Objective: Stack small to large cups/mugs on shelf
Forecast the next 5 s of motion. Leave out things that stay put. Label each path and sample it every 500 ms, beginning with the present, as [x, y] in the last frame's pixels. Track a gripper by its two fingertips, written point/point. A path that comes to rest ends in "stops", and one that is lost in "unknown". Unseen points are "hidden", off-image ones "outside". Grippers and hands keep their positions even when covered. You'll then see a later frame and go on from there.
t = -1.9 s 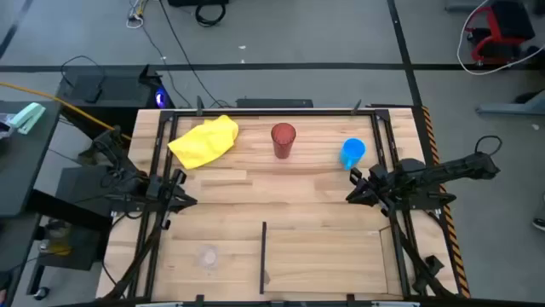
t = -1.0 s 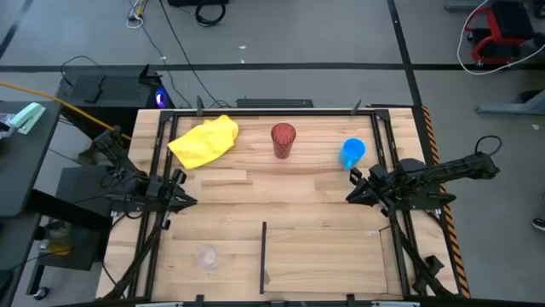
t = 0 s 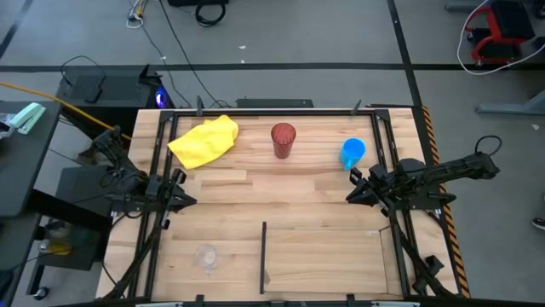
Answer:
robot's left gripper: [198, 201]/[197, 203] [182, 182]/[180, 184] [166, 163]/[165, 165] [178, 142]/[178, 144] [184, 182]/[185, 184] [185, 214]/[187, 217] [194, 232]/[199, 239] [201, 241]/[206, 247] [197, 243]/[202, 249] [200, 245]/[200, 246] [203, 244]/[203, 244]
robot's right gripper: [348, 200]/[346, 198] [358, 155]/[356, 153] [390, 124]/[389, 122] [365, 132]/[365, 130] [350, 152]/[350, 150] [339, 180]/[339, 178] [336, 200]/[336, 196] stops

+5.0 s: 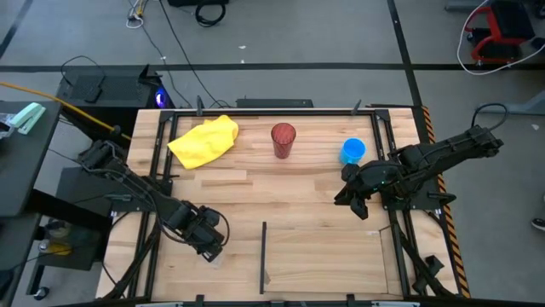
small clear plastic cup: [213, 254] [218, 241] [238, 212] [255, 224] [273, 236] [290, 247] [286, 253] stops
robot's left gripper: [203, 244]/[203, 244] [209, 225]/[209, 225] [226, 198]/[226, 198] [260, 194]/[260, 194] [277, 210]/[277, 210] [283, 230]/[283, 230] [279, 236]/[279, 236] [278, 239]/[278, 239] [279, 236]/[279, 236] [278, 236]/[278, 236] [282, 241]/[282, 242]
robot's right gripper: [334, 204]/[335, 200] [334, 204]/[334, 200] [333, 200]/[333, 196] [333, 199]/[333, 195] [335, 191]/[337, 187] [338, 203]/[338, 199] [337, 216]/[338, 212] [333, 229]/[333, 224] [316, 248]/[316, 243] [300, 256]/[300, 251] [298, 257]/[298, 252]

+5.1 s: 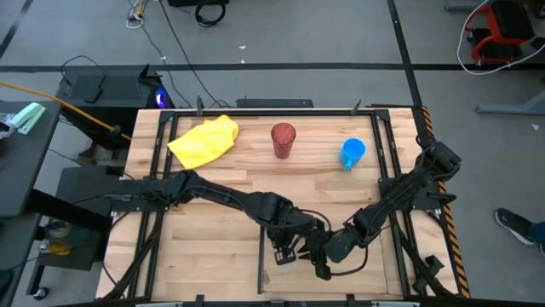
robot's left gripper: [283, 241]/[283, 243] [285, 239]/[287, 244] [283, 221]/[285, 227] [261, 195]/[262, 201] [233, 194]/[235, 198] [226, 193]/[227, 194] [233, 199]/[234, 201] [235, 200]/[236, 201] stops
robot's right gripper: [298, 257]/[298, 252] [300, 256]/[299, 251] [302, 255]/[302, 249] [314, 235]/[315, 230] [308, 232]/[308, 226] [298, 237]/[298, 232] [290, 247]/[290, 241] stops

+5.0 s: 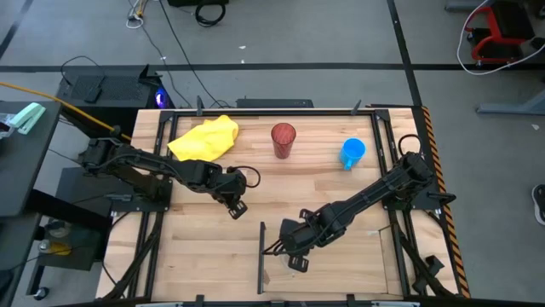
robot's left gripper: [238, 200]/[239, 201] [238, 200]/[239, 201] [238, 200]/[239, 201] [238, 200]/[239, 201] [239, 200]/[240, 202] [241, 200]/[242, 201] [242, 198]/[243, 199] [244, 190]/[245, 191] stops
robot's right gripper: [292, 247]/[293, 245] [292, 247]/[292, 245] [291, 248]/[293, 244] [291, 248]/[293, 242] [303, 237]/[305, 230] [326, 176]/[330, 171] [361, 131]/[366, 127] [374, 132]/[380, 130] [366, 151]/[372, 149] [362, 149]/[367, 148] [359, 149]/[365, 148]

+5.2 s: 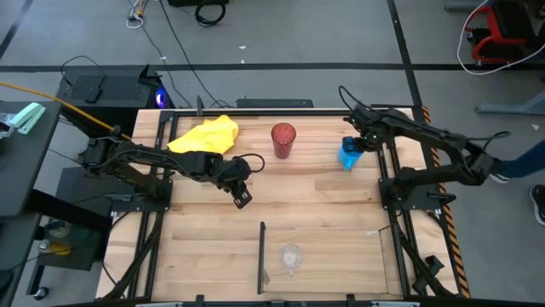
blue plastic mug: [350, 153] [349, 153] [348, 155] [345, 158] [341, 179] [337, 214] [333, 245] [331, 251] [330, 258] stops
robot's right gripper: [358, 150]/[364, 150] [359, 150]/[362, 149] [359, 150]/[359, 150] [358, 151]/[358, 151] [352, 169]/[352, 169] [346, 213]/[346, 213] [349, 239]/[349, 239] [344, 250]/[345, 250] [344, 254]/[344, 254] stops

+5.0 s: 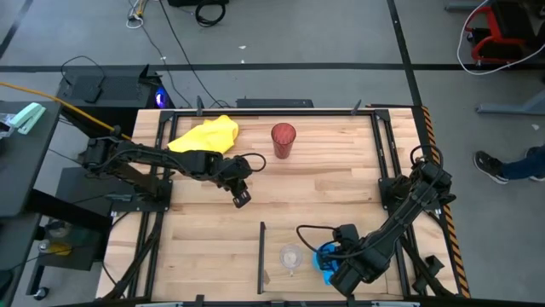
robot's left gripper: [246, 187]/[247, 188] [246, 187]/[247, 188] [246, 187]/[247, 188] [246, 187]/[247, 188] [246, 187]/[247, 187] [248, 180]/[248, 181] [240, 178]/[240, 179] [235, 179]/[235, 180] [238, 180]/[238, 181] stops
robot's right gripper: [340, 256]/[341, 256] [339, 257]/[342, 256] [339, 257]/[342, 256] [340, 256]/[343, 256] [342, 227]/[345, 226] [334, 159]/[336, 158] [311, 111]/[313, 111] [295, 119]/[298, 118] [297, 130]/[301, 128] [292, 131]/[297, 128] [289, 133]/[294, 131]

